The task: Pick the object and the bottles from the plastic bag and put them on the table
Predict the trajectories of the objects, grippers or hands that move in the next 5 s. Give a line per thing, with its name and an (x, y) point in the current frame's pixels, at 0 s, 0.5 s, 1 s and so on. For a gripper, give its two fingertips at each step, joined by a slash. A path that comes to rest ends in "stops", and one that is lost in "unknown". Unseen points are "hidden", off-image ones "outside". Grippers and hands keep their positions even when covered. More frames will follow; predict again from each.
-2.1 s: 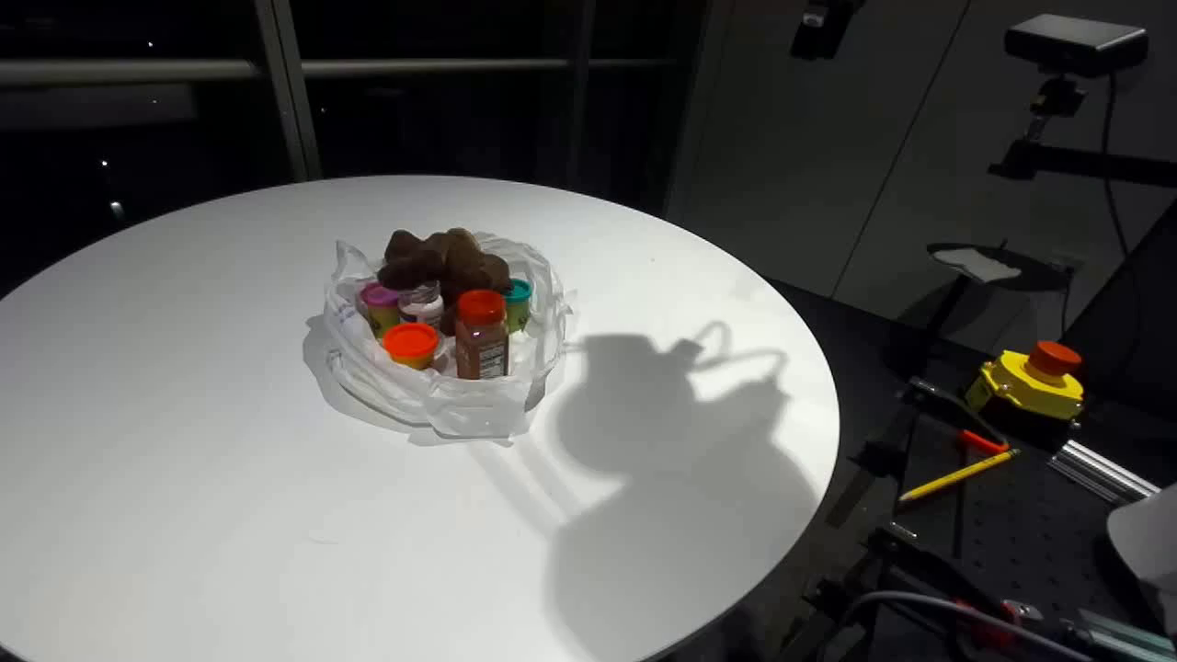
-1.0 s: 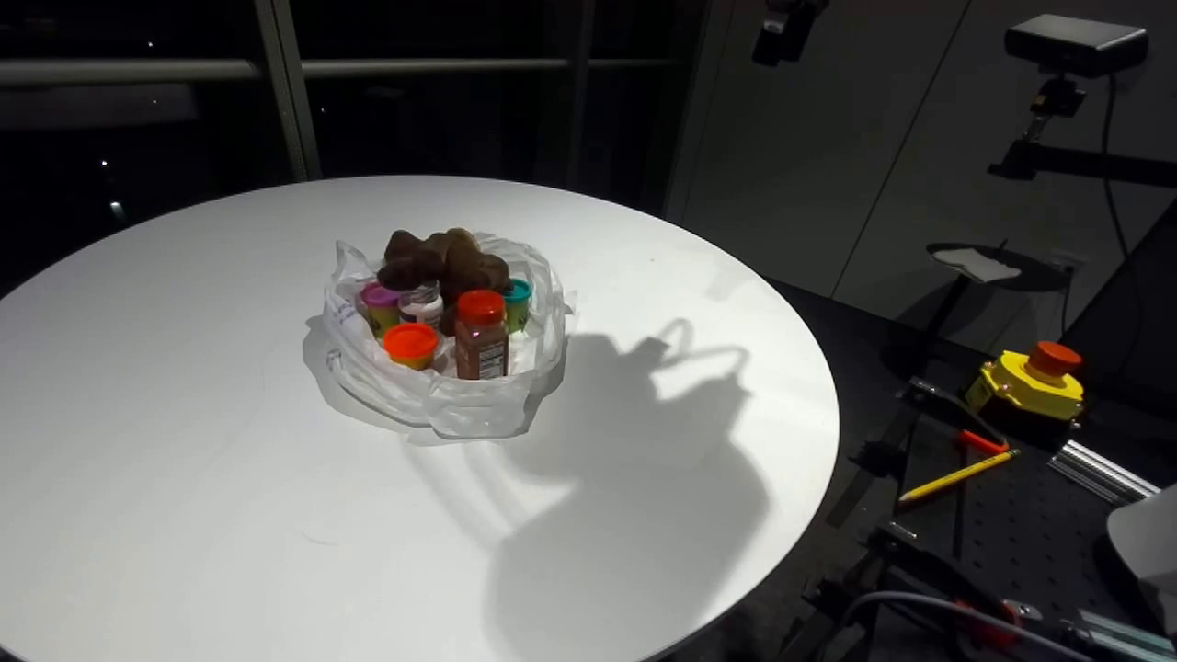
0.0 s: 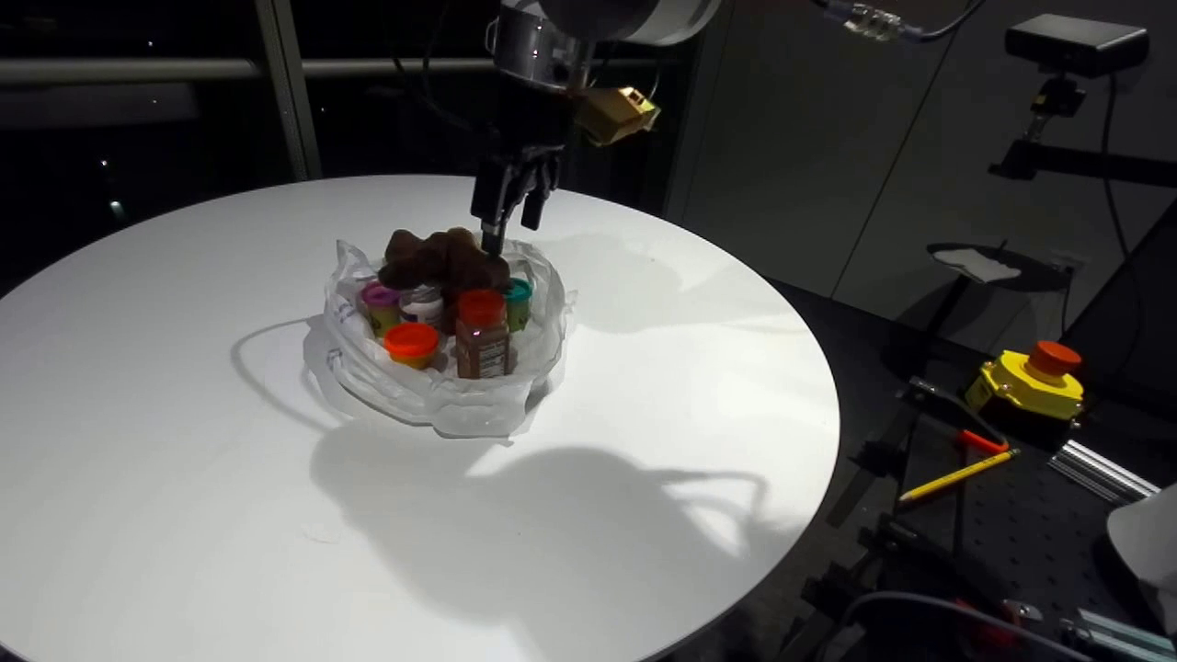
brown plush toy: (443, 269) (440, 272) (438, 235) (478, 166) (573, 180) (612, 212) (627, 242) stops
gripper: (529, 227)/(495, 252) (487, 258)/(450, 284) (457, 245)/(438, 258) (483, 149)/(478, 152) (588, 172)/(584, 175) (631, 226)/(626, 230) (635, 178)/(612, 199) (603, 182)/(571, 214) (559, 216)/(519, 247) (539, 206)/(489, 237) (518, 268)/(453, 297)

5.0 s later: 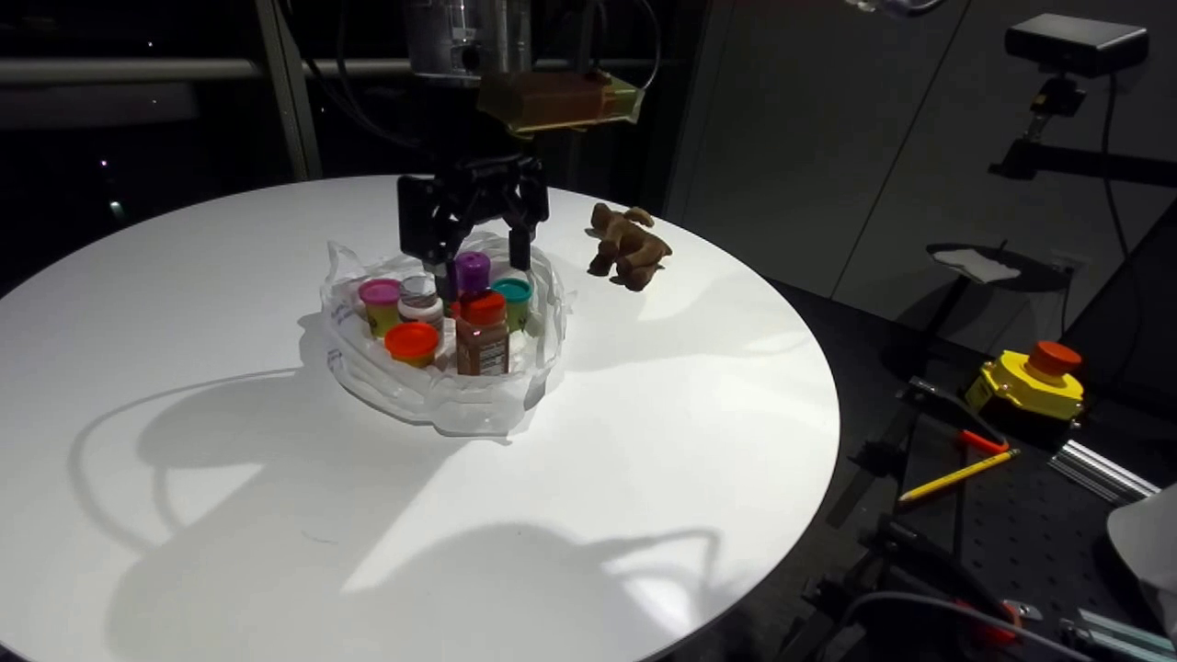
spice bottle with red cap: (482, 338) (482, 338) (484, 339) (495, 306) (532, 210) (573, 241) (608, 269) stops
gripper: (518, 268)/(453, 297) (516, 282)/(446, 313) (511, 311)/(467, 332) (506, 284)/(468, 302) (562, 165)/(525, 176) (633, 199)/(605, 210) (622, 249)/(598, 258) (617, 222)/(578, 240) (548, 180)/(500, 206) (488, 237)/(435, 266) (452, 249)/(394, 281)

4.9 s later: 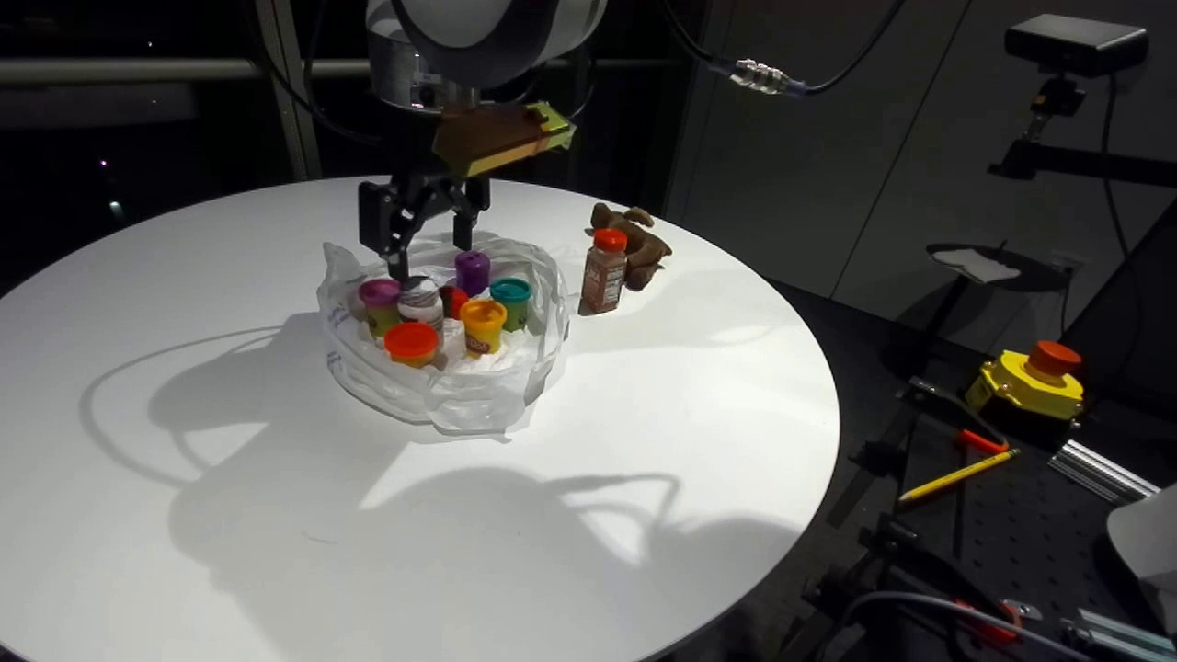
white pill bottle: (421, 311) (421, 311) (421, 308) (422, 285) (440, 235) (536, 228) (650, 264) (667, 297) (654, 302) stops
gripper: (461, 247)/(403, 277) (451, 268)/(393, 303) (446, 286)/(404, 313) (436, 279)/(409, 296) (451, 202)/(423, 217) (557, 196)/(533, 212) (668, 237)/(652, 253) (678, 284)/(666, 302) (664, 274)/(647, 299) (648, 198)/(620, 232) (586, 209)/(547, 242)

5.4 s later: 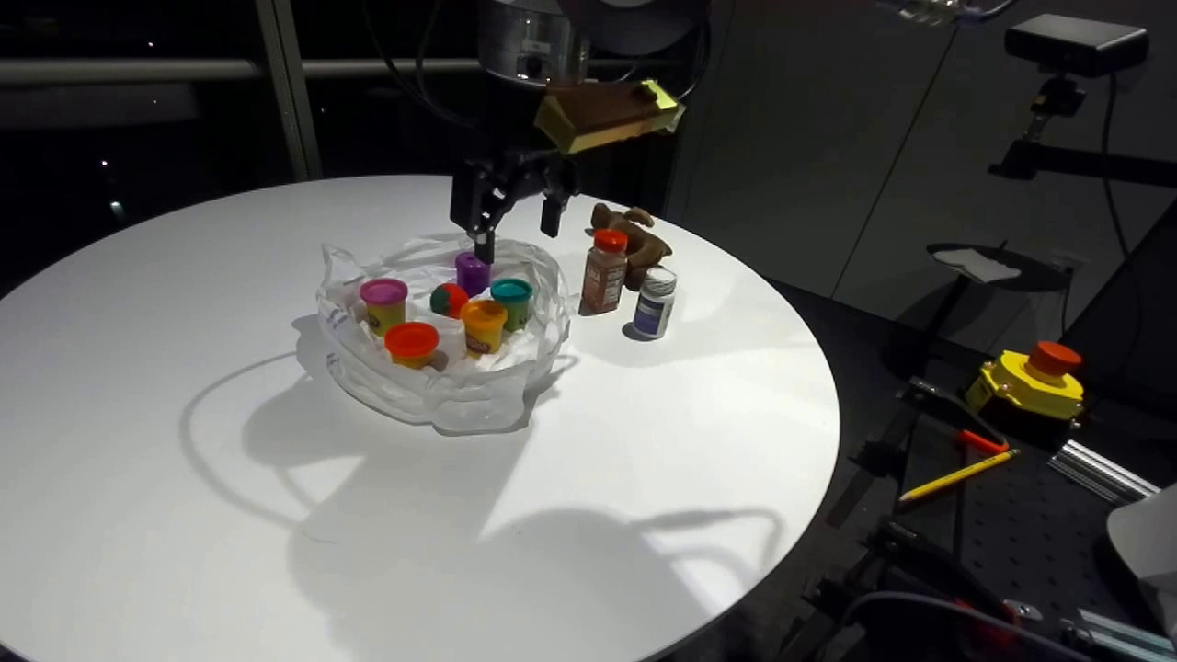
play-dough tub with orange lid: (482, 327) (482, 327) (482, 327) (482, 327) (478, 327) (480, 327) (478, 327) (476, 326) (471, 326) (474, 291) (545, 268)
gripper: (546, 233)/(488, 259) (532, 264)/(458, 280) (519, 302)/(442, 313) (508, 310)/(447, 317) (480, 306)/(463, 308) (495, 306)/(463, 310) (512, 301)/(440, 314) (511, 323)/(443, 338) (493, 330)/(454, 339) (482, 302)/(440, 313) (574, 248)/(534, 260)

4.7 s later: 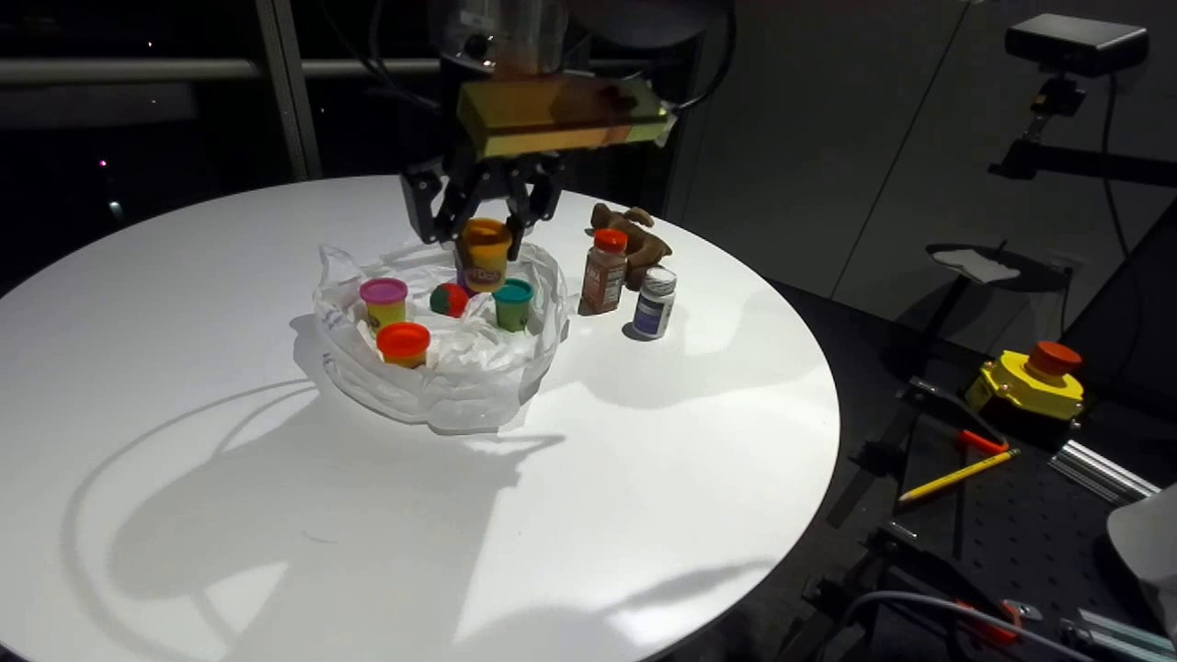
play-dough tub with orange lid: (482, 256) (601, 280) (619, 333) (612, 346) stops
play-dough tub with teal lid: (511, 305) (511, 305) (511, 305) (511, 305) (511, 305) (511, 305) (511, 305) (505, 294) (497, 279) (489, 264) (543, 304)
gripper: (504, 258)/(461, 269) (622, 278)/(589, 291) (629, 336)/(605, 353) (618, 296)/(579, 324) (563, 238)/(534, 274) (543, 249)/(528, 285) (529, 264)/(515, 300) (524, 278)/(511, 314) (514, 290)/(504, 313) (491, 252)/(481, 274) (523, 246)/(512, 276)

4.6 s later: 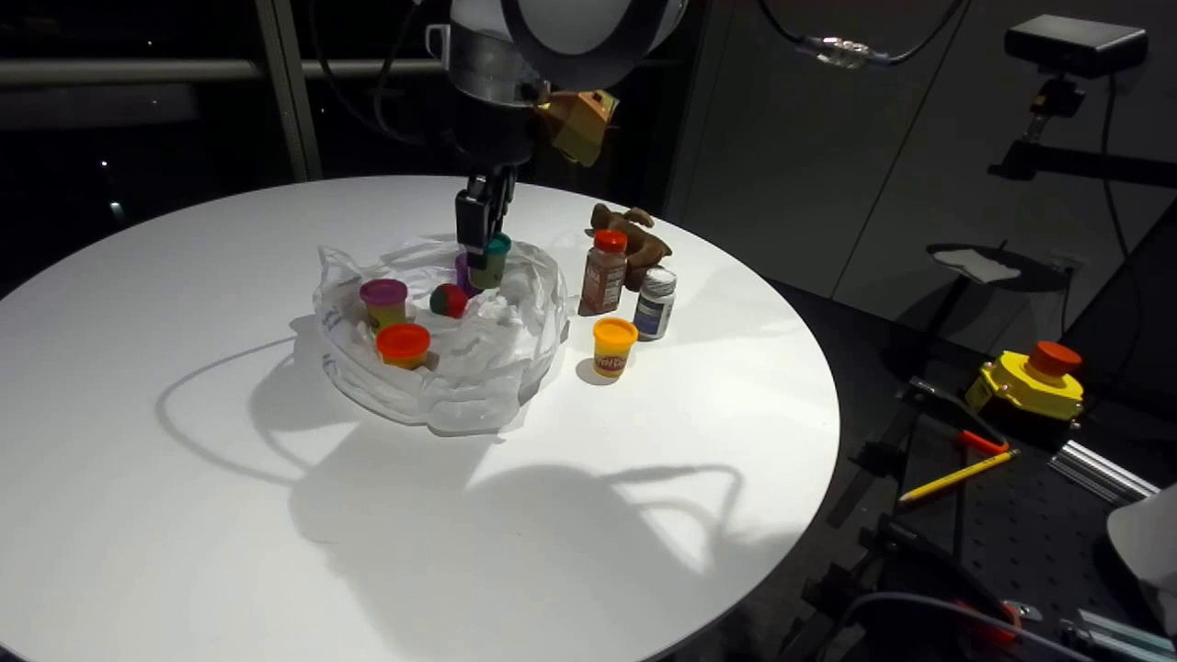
play-dough tub with teal lid: (487, 261) (556, 315) (600, 355) (607, 374) (614, 393) (618, 403) stops
purple bottle: (473, 278) (473, 278) (473, 278) (473, 278) (473, 278) (473, 278) (472, 278) (469, 278) (465, 278) (460, 273) (449, 259)
gripper: (489, 243)/(478, 266) (542, 263)/(532, 295) (609, 348)/(606, 387) (612, 376)/(608, 413) (573, 310)/(556, 370) (511, 228)/(472, 270) (507, 239)/(459, 266) (499, 255)/(447, 276) (483, 263)/(445, 276) (471, 268)/(442, 277) (443, 227)/(411, 239)

